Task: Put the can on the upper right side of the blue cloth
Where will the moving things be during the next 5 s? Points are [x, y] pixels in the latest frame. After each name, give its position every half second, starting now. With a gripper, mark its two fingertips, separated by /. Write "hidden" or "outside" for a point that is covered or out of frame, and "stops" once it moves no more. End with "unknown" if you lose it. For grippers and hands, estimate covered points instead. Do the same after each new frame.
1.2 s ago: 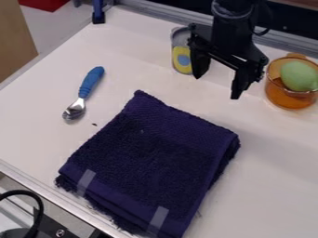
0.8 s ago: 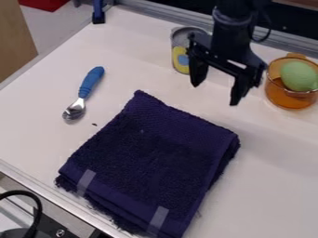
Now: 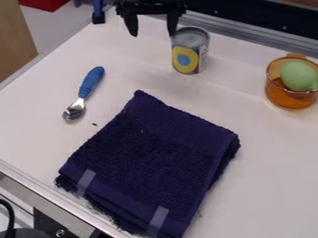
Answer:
tin can with yellow and blue label: [190, 51] [190, 51] [191, 51] [191, 51] [192, 53] [194, 59] [198, 68] [217, 86] [238, 105] [253, 117] [257, 120]
black robot gripper: [134, 36]/[171, 36] [145, 24]/[180, 20] [151, 28]/[184, 23] [157, 32]/[189, 27] [164, 39]/[195, 32] [171, 50]/[202, 42] [172, 65]/[204, 55] [190, 82]/[224, 71] [208, 100]/[246, 87] [221, 111]/[260, 98] [215, 99]/[252, 89]

